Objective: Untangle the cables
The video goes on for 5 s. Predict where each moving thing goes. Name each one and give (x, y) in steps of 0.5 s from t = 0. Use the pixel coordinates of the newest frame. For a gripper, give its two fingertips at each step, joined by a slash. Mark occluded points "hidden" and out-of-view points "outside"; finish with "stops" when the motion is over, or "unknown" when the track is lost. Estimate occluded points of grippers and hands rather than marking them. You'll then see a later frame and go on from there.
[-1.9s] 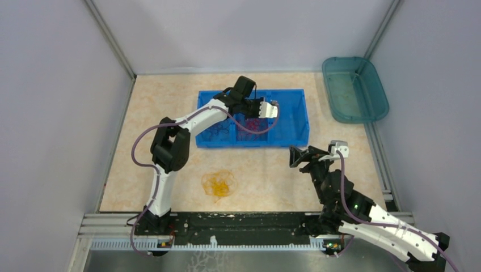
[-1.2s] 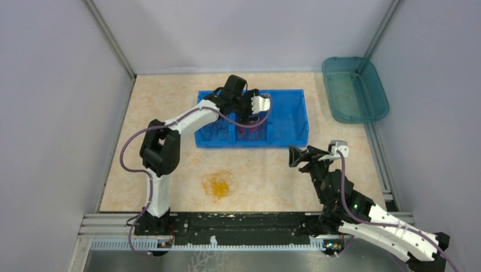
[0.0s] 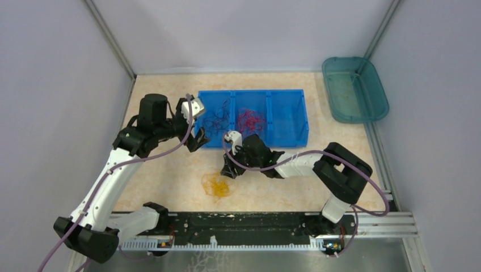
yellow cable: (218, 184) (215, 178) (212, 172) (213, 170) (216, 169) (219, 171) (221, 172) (221, 166) (217, 149) (214, 157) (217, 167)
yellow cable: (218, 184) (215, 178) (213, 173) (215, 172) (218, 172) (220, 174) (222, 175) (223, 172) (219, 154) (215, 162) (219, 173)
yellow cable: (219, 186) (216, 180) (213, 174) (216, 173) (219, 174) (221, 175) (223, 176) (223, 174) (219, 155) (216, 163) (220, 175)
robot's left gripper: (197, 120)/(210, 139) (196, 122)/(209, 140) (202, 131)/(210, 151) (209, 148)/(211, 166) (205, 148)/(205, 171) (208, 147)/(211, 162) (212, 158)/(213, 163) (212, 148)/(212, 148) (206, 126)/(206, 126) (208, 137)/(208, 137) (208, 144)/(208, 144)
robot's right gripper: (221, 173)/(226, 166) (220, 170)/(221, 170) (214, 154)/(214, 154) (216, 153)/(216, 153) (222, 156)/(223, 156) (224, 155)/(224, 155) (225, 155)/(226, 154) (230, 157)/(230, 157) (236, 168)/(237, 164) (228, 147)/(238, 132) (212, 151)/(218, 137)

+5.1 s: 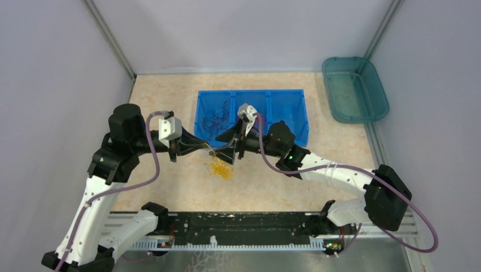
yellow cable: (219, 165) (211, 170) (210, 154) (212, 147) (213, 141) (199, 118) (168, 93) (158, 84) (164, 90) (172, 104) (190, 133)
yellow cable: (221, 170) (212, 177) (211, 162) (220, 165) (230, 168) (225, 164) (232, 177) (233, 183) stops
yellow cable: (222, 171) (213, 179) (211, 163) (220, 166) (230, 168) (225, 162) (232, 178) (234, 184) stops
robot's left gripper: (208, 145)/(208, 145) (210, 141)/(210, 141) (210, 132)/(210, 132) (201, 116)/(201, 116) (188, 90)/(188, 90) (161, 52)/(161, 52) (112, 10)/(112, 10) outside (116, 5)/(116, 5) (119, 19)/(119, 19) (177, 82)/(178, 83)
robot's right gripper: (209, 151)/(215, 138) (200, 162)/(204, 149) (198, 162)/(202, 152) (215, 170)/(220, 163) (226, 176)/(234, 168) (234, 179)/(242, 171) (240, 181)/(248, 174) (242, 180)/(253, 170) (218, 159)/(229, 145) (217, 154)/(222, 147) (226, 135)/(226, 134)

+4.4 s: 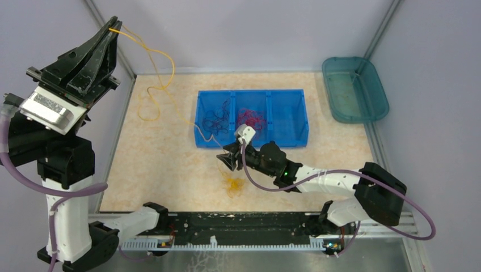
yellow cable: (168, 98) (186, 127) (205, 156) (216, 168) (215, 168) (211, 168) (208, 165) (202, 156) (196, 148) (169, 126) (165, 121)
yellow cable: (234, 184) (235, 184) (237, 184) (231, 176) (222, 180) (222, 188) (222, 184) (226, 183) (229, 183) (227, 185) (226, 187)
yellow cable: (234, 185) (236, 186) (238, 187) (231, 177) (222, 180) (222, 189) (222, 185) (229, 182) (235, 179) (234, 181) (233, 183)
robot's left gripper: (118, 17)/(118, 17) (151, 55)/(152, 56) (211, 132)/(212, 136) (219, 148)/(219, 157) (224, 150)/(224, 156) (223, 151)/(223, 151) (222, 146)/(222, 146) (219, 135)/(219, 135) (206, 112)/(206, 112) (152, 52)/(152, 52) (165, 42)/(165, 42)
robot's right gripper: (217, 155)/(222, 147) (223, 141)/(223, 141) (227, 134)/(227, 134) (221, 139)/(222, 139) (212, 144)/(212, 143) (222, 157)/(227, 145) (214, 159)/(219, 149) (216, 157)/(219, 152) (238, 165)/(243, 160) (236, 166)/(246, 154) (208, 175)/(213, 157)

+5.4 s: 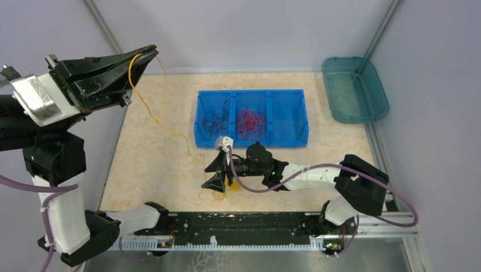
yellow cable: (165, 120) (197, 127) (220, 132) (236, 129) (275, 113) (296, 111) (297, 115) (288, 119) (287, 123) stops
yellow cable: (225, 189) (218, 171) (216, 164) (222, 174) (224, 176) stops
yellow cable: (234, 185) (219, 172) (212, 165) (216, 169) stops
robot's left gripper: (156, 45)/(156, 45) (169, 60)/(169, 60) (203, 105)/(203, 105) (217, 125)/(217, 125) (254, 91)/(255, 94) (282, 78)/(288, 92) (263, 92)/(270, 111) (208, 66)/(223, 84) (183, 73)/(200, 88) stops
robot's right gripper: (201, 185)/(204, 171) (204, 158)/(204, 158) (211, 117)/(212, 117) (217, 111)/(218, 110) (276, 81)/(276, 81) (307, 72)/(308, 72) (303, 72)/(303, 72) (286, 85)/(286, 85) (288, 106)/(298, 104) (293, 103)/(307, 93) (307, 97)/(321, 85)

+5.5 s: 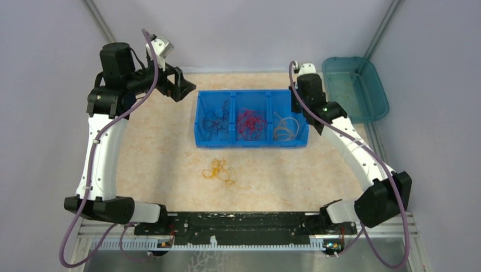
yellow cable: (225, 177) (225, 177) (225, 177) (225, 177) (225, 177) (225, 177) (225, 176) (223, 170) (218, 168) stops
robot's left gripper: (177, 71)/(195, 85) (173, 74)/(190, 87) (173, 80)/(190, 93) (173, 83)/(190, 96) (170, 83)/(187, 96) (174, 107)/(189, 122) (180, 119)/(192, 138) (192, 144)/(198, 167) (215, 157)/(214, 178) (219, 168)/(219, 171) (220, 164)/(220, 164)
robot's right gripper: (293, 101)/(297, 101) (288, 124)/(288, 124) (288, 118)/(288, 118) (281, 107)/(284, 107) (252, 105)/(264, 101) (238, 184)/(245, 175) (242, 187)/(244, 183) (232, 169)/(232, 169) (219, 169)/(219, 169) (216, 168)/(216, 168) (227, 166)/(234, 153)

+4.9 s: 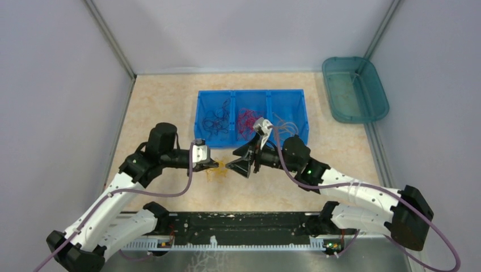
yellow cable: (217, 169) (225, 156) (227, 153) (255, 125) (281, 120) (283, 122) (284, 125) (285, 125) (285, 125) hidden (285, 125)
yellow cable: (217, 171) (222, 165) (222, 168) (221, 168) (221, 168) (221, 169) (221, 170) (221, 170) (221, 160) (226, 126) (247, 116)
robot's left gripper: (219, 166)/(219, 166) (228, 148)/(228, 148) (225, 141)/(225, 141) (213, 131)/(218, 158) (208, 137)/(213, 163) (203, 133)/(212, 156) (172, 113)/(188, 125) (173, 115)/(189, 127) (176, 118)/(190, 132) (188, 133)/(196, 155) (189, 135)/(196, 155)
robot's right gripper: (225, 164)/(232, 153) (218, 163)/(225, 150) (229, 162)/(229, 162) (262, 117)/(262, 117) (291, 110)/(291, 110) (287, 104)/(299, 102) (232, 146)/(240, 138) (220, 178)/(224, 173) (220, 171)/(220, 170) (221, 135)/(221, 135) (255, 113)/(255, 112)

